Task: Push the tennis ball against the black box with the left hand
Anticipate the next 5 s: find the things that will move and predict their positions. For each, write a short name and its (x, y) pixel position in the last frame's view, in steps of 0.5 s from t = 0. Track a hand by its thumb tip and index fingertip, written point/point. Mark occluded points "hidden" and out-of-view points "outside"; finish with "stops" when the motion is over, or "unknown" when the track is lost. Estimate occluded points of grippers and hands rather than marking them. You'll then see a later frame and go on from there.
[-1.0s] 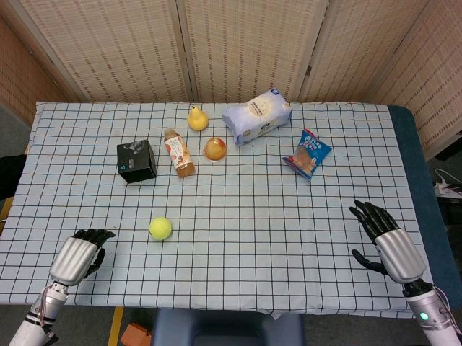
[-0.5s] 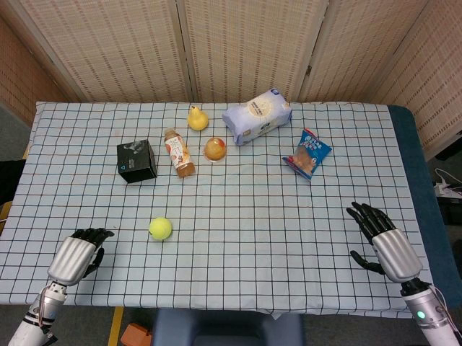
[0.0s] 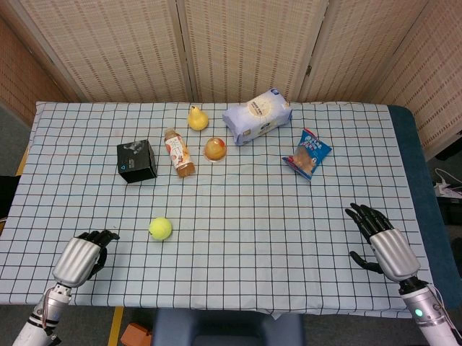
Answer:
yellow tennis ball: (160, 228) (160, 228) (160, 228) (160, 228) (160, 228) (160, 228) (159, 226) (155, 218) (152, 210) (148, 204) (142, 198)
left robot hand: (105, 249)/(119, 238) (142, 265)/(153, 265) (163, 264)/(180, 267) (170, 261)/(191, 259) (173, 257)/(196, 253) (172, 252)/(193, 245) (169, 247)/(188, 239) (166, 240)/(183, 231) (162, 231)/(176, 221) (160, 225)/(174, 214) (157, 221)/(169, 208)

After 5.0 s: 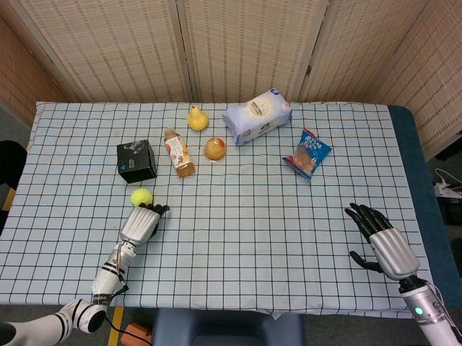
yellow tennis ball: (142, 198) (139, 197) (139, 192) (138, 186) (135, 184) (133, 180) (132, 178) (135, 173) (138, 170) stops
left robot hand: (157, 221)/(169, 208) (152, 218)/(162, 204) (149, 213)/(155, 201) (151, 209)/(158, 196) (150, 207)/(158, 192) (150, 203)/(156, 188) (149, 200)/(156, 184) (150, 201)/(159, 182) (150, 205)/(159, 182) (148, 208)/(157, 184) (143, 213)/(152, 193)

